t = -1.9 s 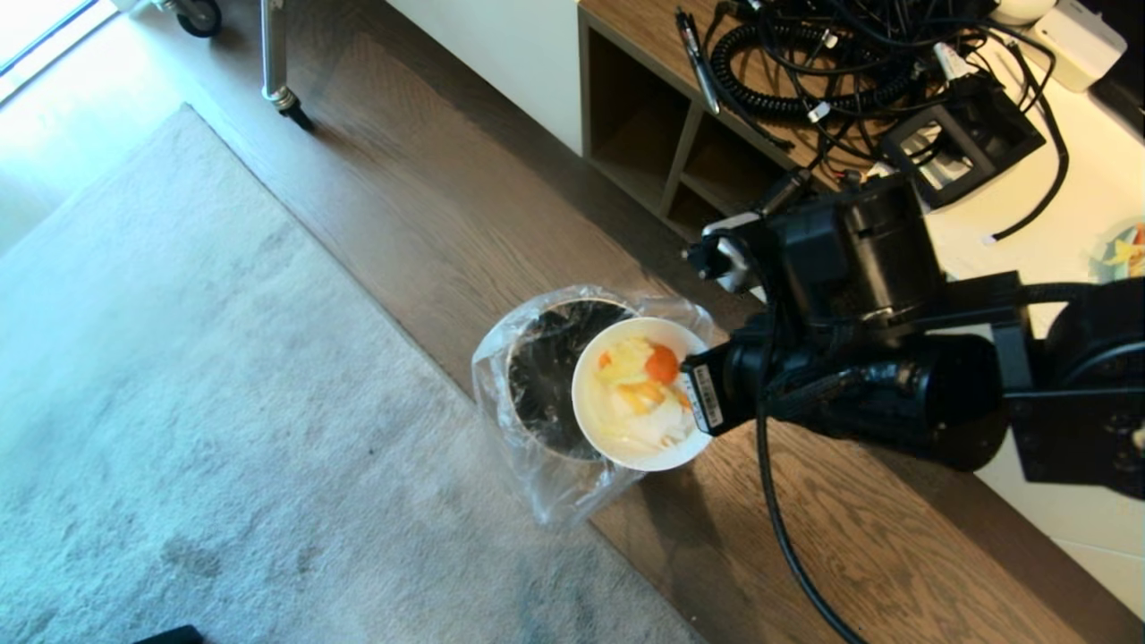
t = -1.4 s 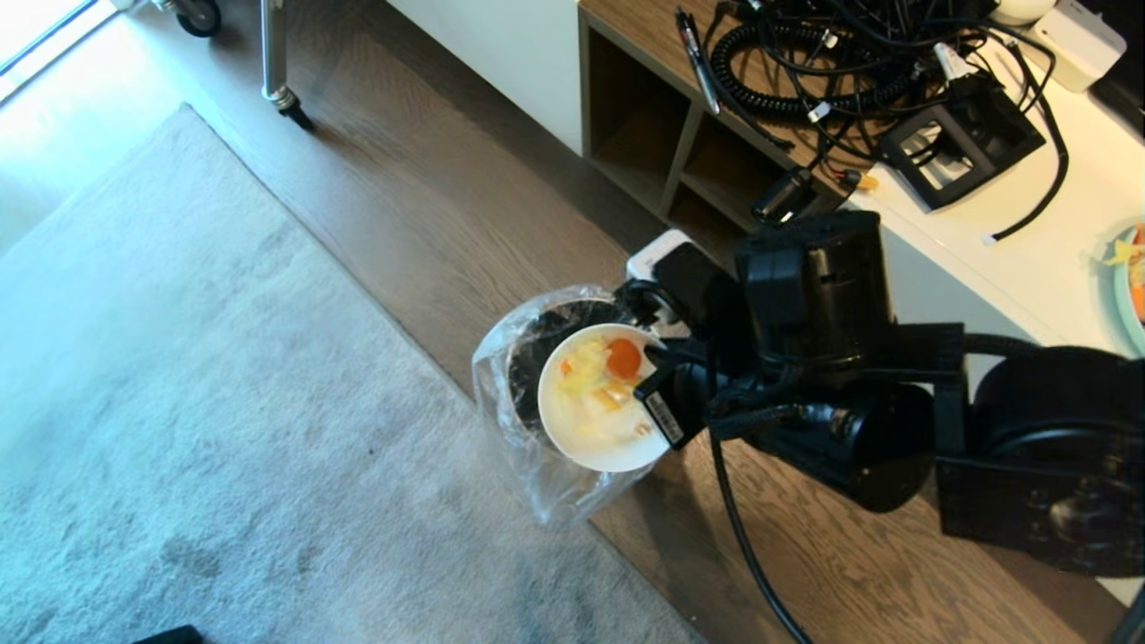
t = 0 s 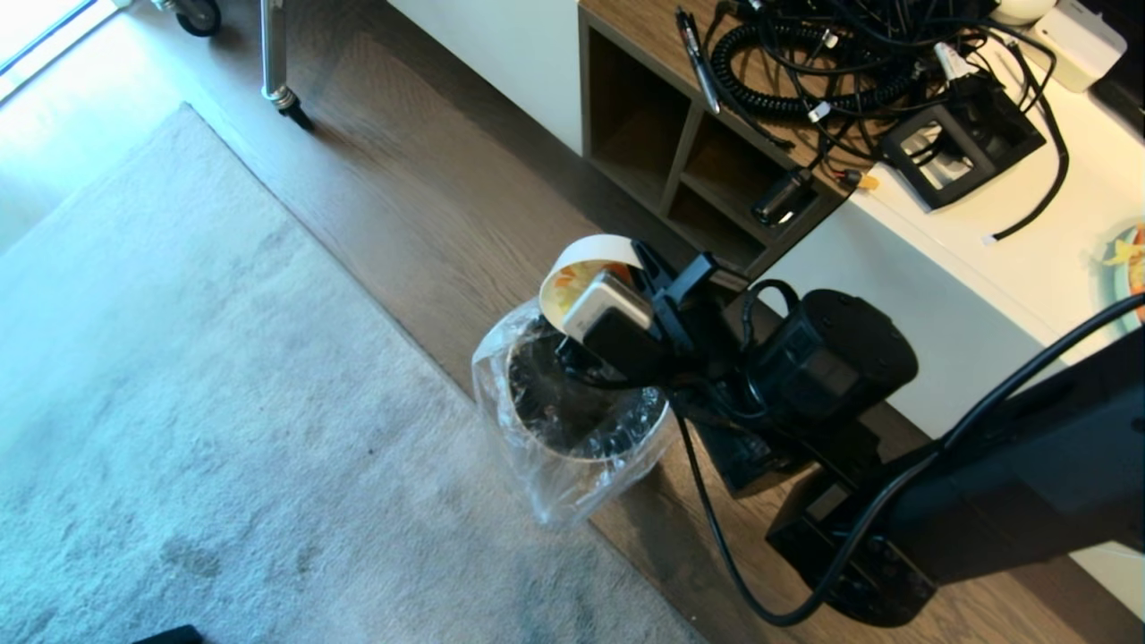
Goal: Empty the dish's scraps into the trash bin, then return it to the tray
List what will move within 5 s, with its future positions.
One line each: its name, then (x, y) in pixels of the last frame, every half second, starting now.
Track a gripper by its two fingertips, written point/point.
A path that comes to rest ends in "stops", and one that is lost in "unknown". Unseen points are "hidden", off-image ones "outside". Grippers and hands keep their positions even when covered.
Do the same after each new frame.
white bowl: (596, 292) (581, 304) (567, 281) (562, 221) (558, 156) (537, 103) (516, 51) (498, 22) (481, 8) (472, 0) hidden
vegetable scraps: (589, 301) (577, 321) (569, 304) (561, 247) (551, 199) (552, 215) (553, 231) (564, 277) (584, 341) (594, 376) (594, 376)
robot's right gripper: (630, 249)/(633, 245) (604, 261)/(607, 257) (586, 231)/(588, 227) (589, 158)/(592, 152) (596, 90)/(600, 82) (589, 33)/(595, 24) outside outside outside outside outside

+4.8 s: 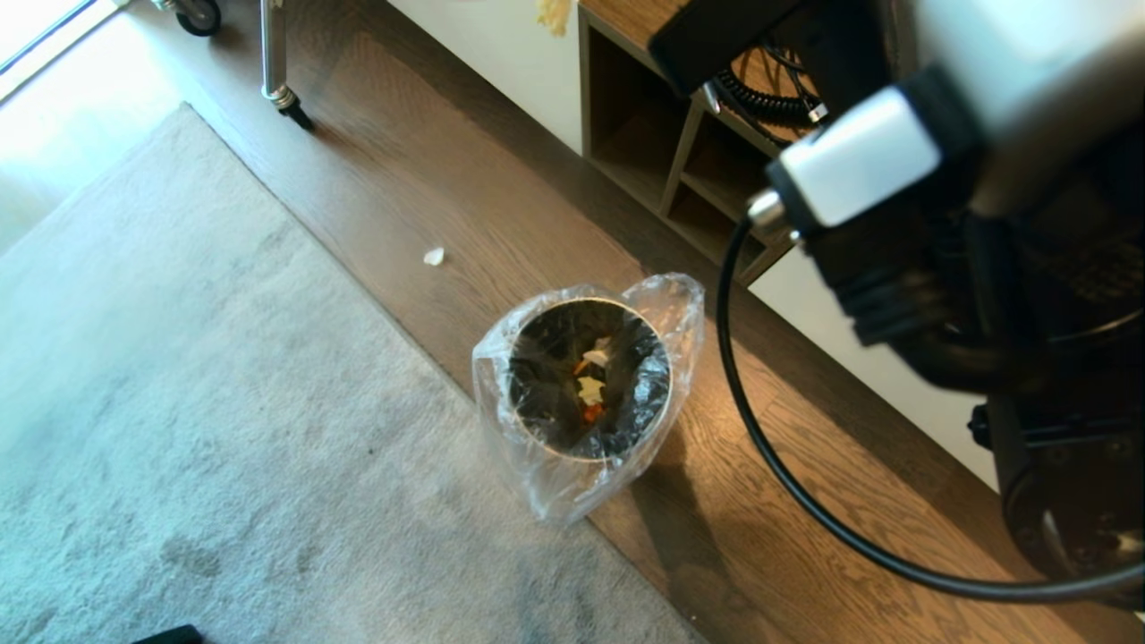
white bowl: hidden hidden hidden hidden (626, 160) (645, 142) (556, 51) (480, 5) (484, 9) (506, 16) (549, 63)
robot's right gripper: outside outside outside outside (691, 122)/(696, 117) (706, 83)/(711, 77) outside outside outside outside outside

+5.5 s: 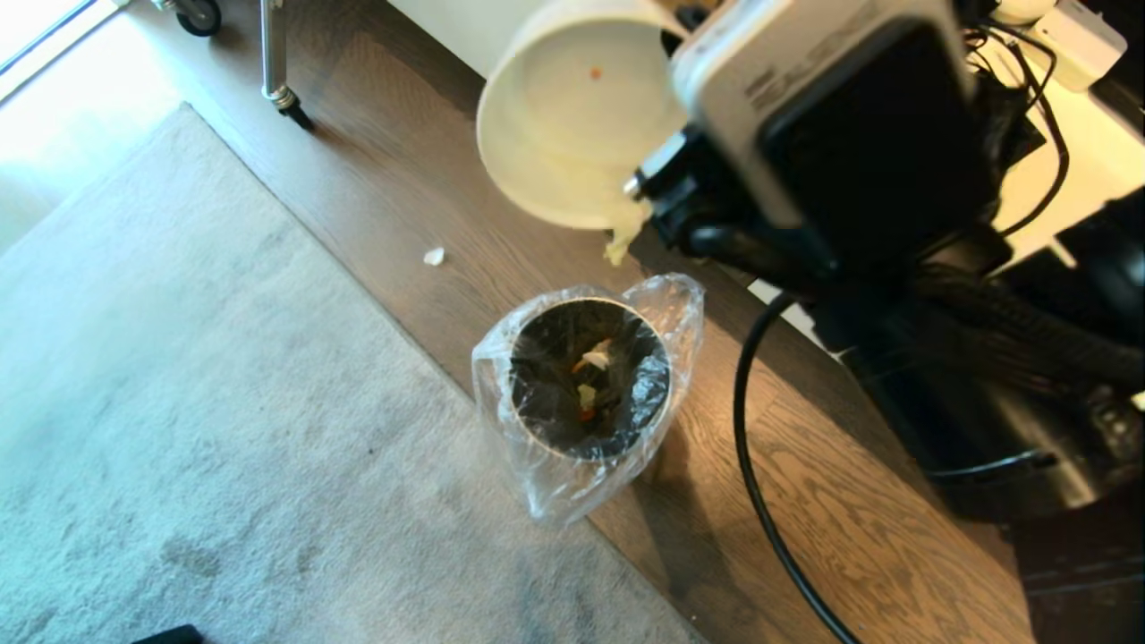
white bowl: (594, 113) (606, 232) (618, 350) (630, 450) (648, 454) (701, 472) (803, 509) (942, 573) (1029, 617) (1084, 642) (1084, 642)
robot's right gripper: (678, 23)/(686, 15) (652, 236)/(655, 231) (641, 343)/(643, 339) (650, 393)/(652, 388) (665, 388)/(668, 384) (723, 411)/(726, 407) (823, 459)/(827, 455) (992, 531)/(996, 528) (1143, 636)/outside outside outside

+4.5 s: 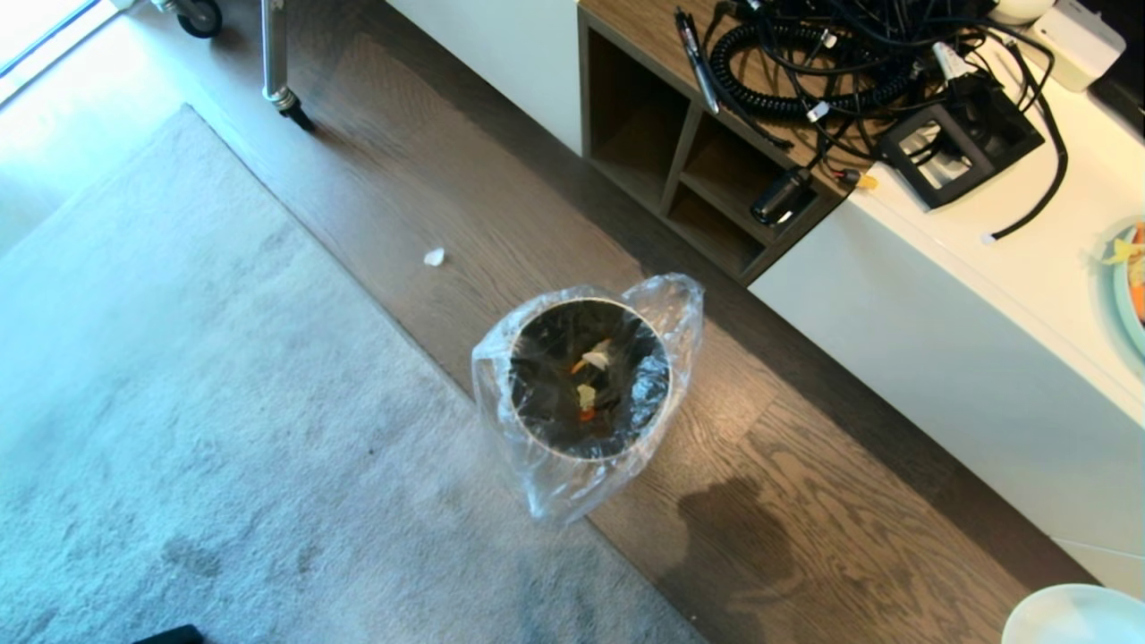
white bowl: (1084, 642) (1084, 642) (1084, 642) (1098, 642) (1109, 642) stops
vegetable scraps: (592, 379) (592, 379) (592, 379) (592, 379) (592, 379) (592, 380) (592, 393) (592, 414) (592, 434) (592, 452) (592, 473)

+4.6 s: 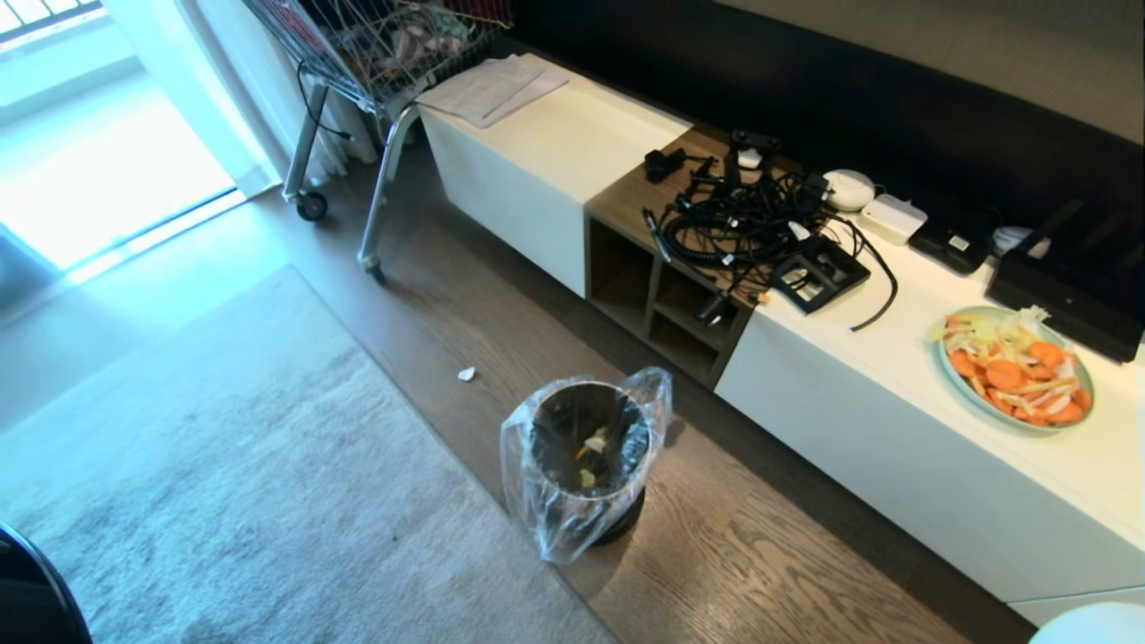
vegetable scraps: (592, 456) (592, 477) (592, 497) (592, 512) (592, 504) (592, 486) (593, 447) (594, 432) (594, 429) (621, 429) (735, 445)

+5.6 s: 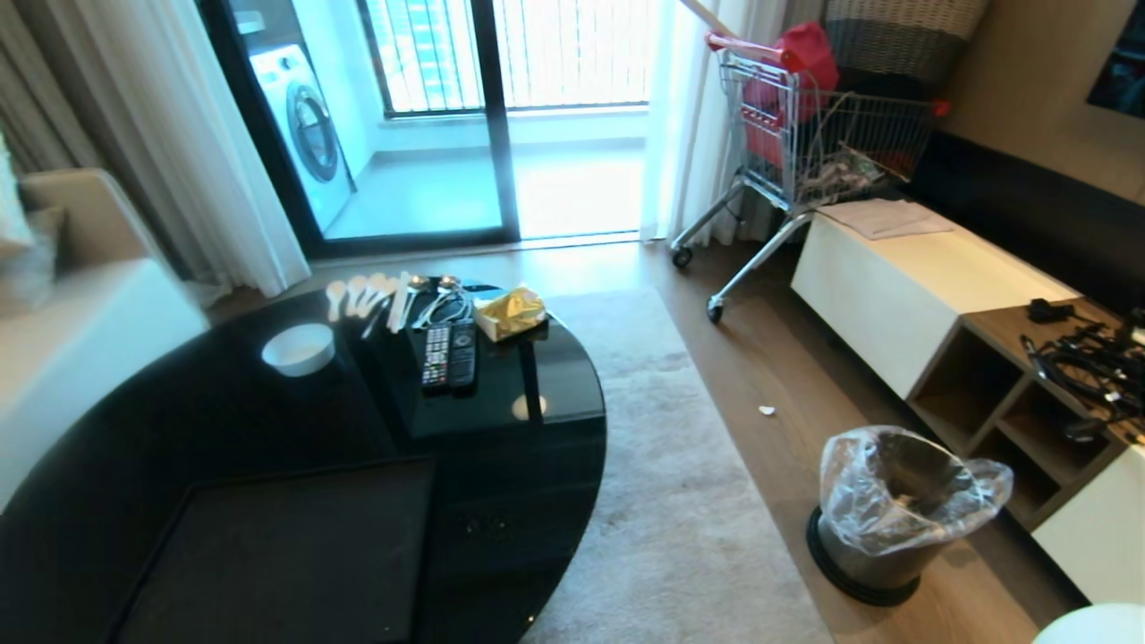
white bowl: (1113, 642) (1113, 642) (1113, 642) (1111, 642) (1110, 642) (1112, 642) (1021, 636) (816, 583) (634, 550) (601, 490) (615, 457)
robot's right gripper: outside outside outside outside outside outside (1061, 586)/(1064, 581) (809, 513)/(810, 509) (642, 492)/(644, 489) (612, 462)/(615, 461) (659, 445)/(662, 445)

